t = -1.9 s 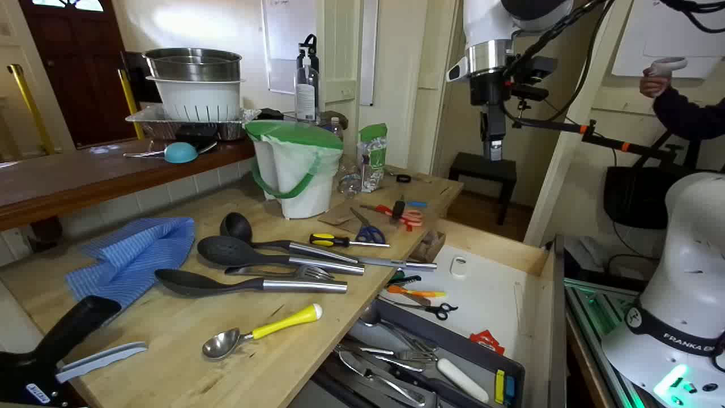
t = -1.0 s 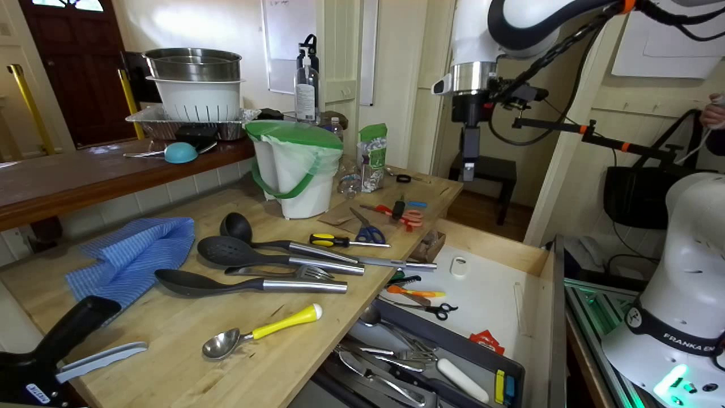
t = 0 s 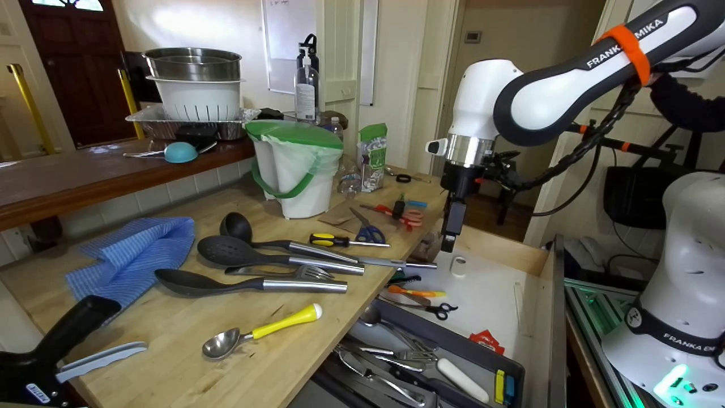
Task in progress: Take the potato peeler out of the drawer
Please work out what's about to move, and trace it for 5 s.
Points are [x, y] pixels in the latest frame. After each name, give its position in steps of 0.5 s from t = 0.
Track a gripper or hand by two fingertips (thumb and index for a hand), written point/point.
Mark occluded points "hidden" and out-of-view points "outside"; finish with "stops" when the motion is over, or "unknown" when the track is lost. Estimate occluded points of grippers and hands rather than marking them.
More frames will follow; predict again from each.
operator's hand: outside outside [702, 95]/[694, 100] [717, 100]/[711, 105] outside outside outside outside outside outside outside
gripper: [445, 235]/[447, 251] [445, 249]/[442, 267] [445, 275]/[437, 295] [457, 317]/[451, 343] [446, 334]/[439, 361] [440, 343]/[433, 373] [432, 339]/[414, 360] [441, 346]/[423, 362] [445, 360]/[432, 371] [444, 362]/[436, 368] [436, 364]/[429, 373]

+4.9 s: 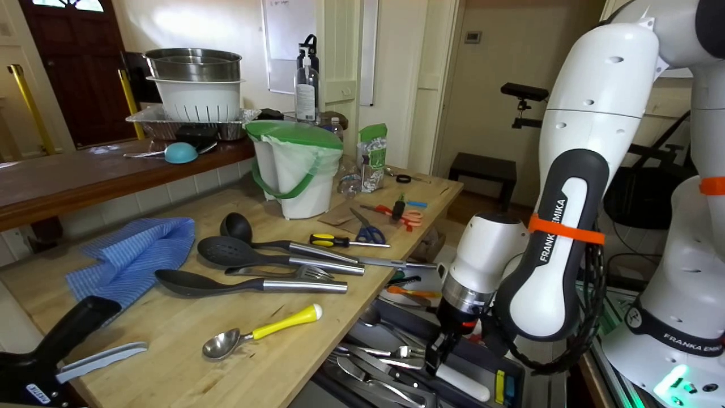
white-handled potato peeler: [446, 374] [445, 382] [451, 402] [417, 366] [391, 313] [366, 258] [348, 182] [346, 127] [352, 113] [359, 104] [378, 122]
operator's hand: outside outside outside outside outside [665, 91]/[656, 97] [647, 87]/[637, 95] [625, 82]/[614, 91] [633, 94]/[622, 103] [658, 120]/[648, 128] [659, 139]/[650, 147]
gripper: [437, 363]/[431, 372] [427, 361]/[422, 372] [429, 385]/[427, 399] [399, 352]/[400, 366] [364, 276]/[363, 284] [359, 255]/[357, 260] [334, 161]/[328, 157] [347, 115]/[339, 109] [352, 98]/[343, 92] [360, 91]/[352, 84] [386, 118]/[378, 111]

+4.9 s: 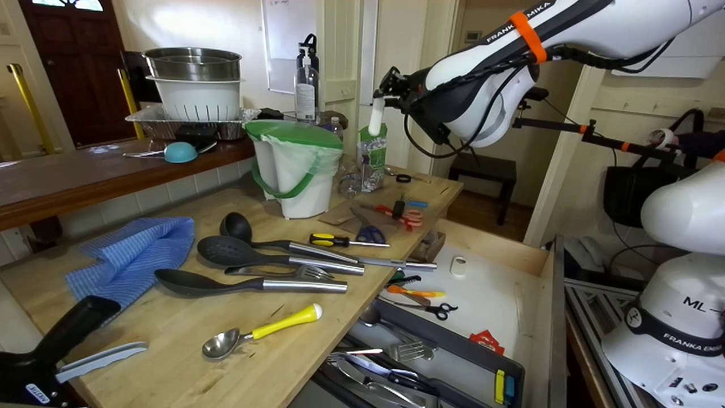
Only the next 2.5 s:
white-handled potato peeler: [377, 113] [381, 144] [382, 173] [370, 189] [359, 204] [349, 216]
operator's hand: [660, 134]/[652, 142] [654, 154]/[645, 163] [650, 170]/[640, 179] [665, 154]/[655, 162] [679, 138]/[671, 146] [691, 125]/[683, 133]
gripper: [382, 104]/[374, 96] [389, 151]/[381, 145] [388, 171]/[381, 164] [380, 191]/[373, 183] [361, 206]/[349, 194] [350, 194]/[325, 171]

